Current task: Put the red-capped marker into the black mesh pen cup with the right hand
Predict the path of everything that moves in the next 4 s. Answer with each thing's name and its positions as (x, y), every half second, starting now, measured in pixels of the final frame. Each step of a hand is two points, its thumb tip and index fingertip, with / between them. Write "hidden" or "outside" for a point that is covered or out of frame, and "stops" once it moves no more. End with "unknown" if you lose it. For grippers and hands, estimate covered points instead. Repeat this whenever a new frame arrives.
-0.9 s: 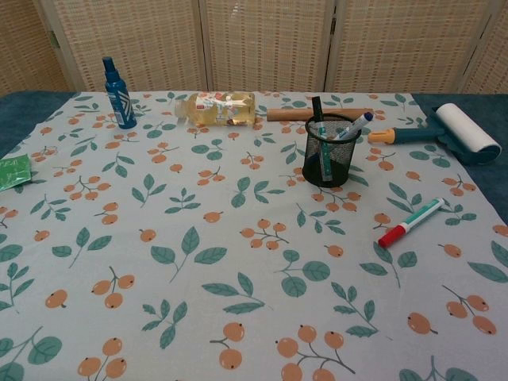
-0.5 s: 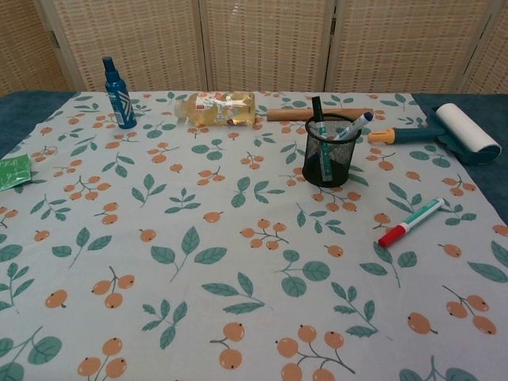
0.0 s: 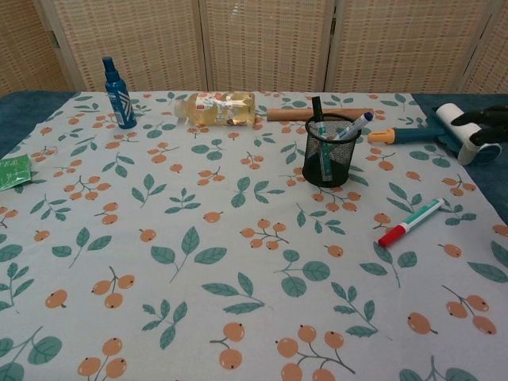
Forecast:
red-capped marker: (411, 222) (411, 222) (411, 222) (413, 214) (423, 171) (361, 95) (344, 96) (337, 123) (327, 144)
right robot hand: (506, 198)/(463, 162) (418, 230)/(394, 204) (424, 234)/(391, 213) (414, 228)/(396, 206) (408, 184)/(405, 164) (345, 88)/(356, 69) (329, 82)/(342, 67) (331, 102)/(344, 78) (352, 102)/(368, 29)

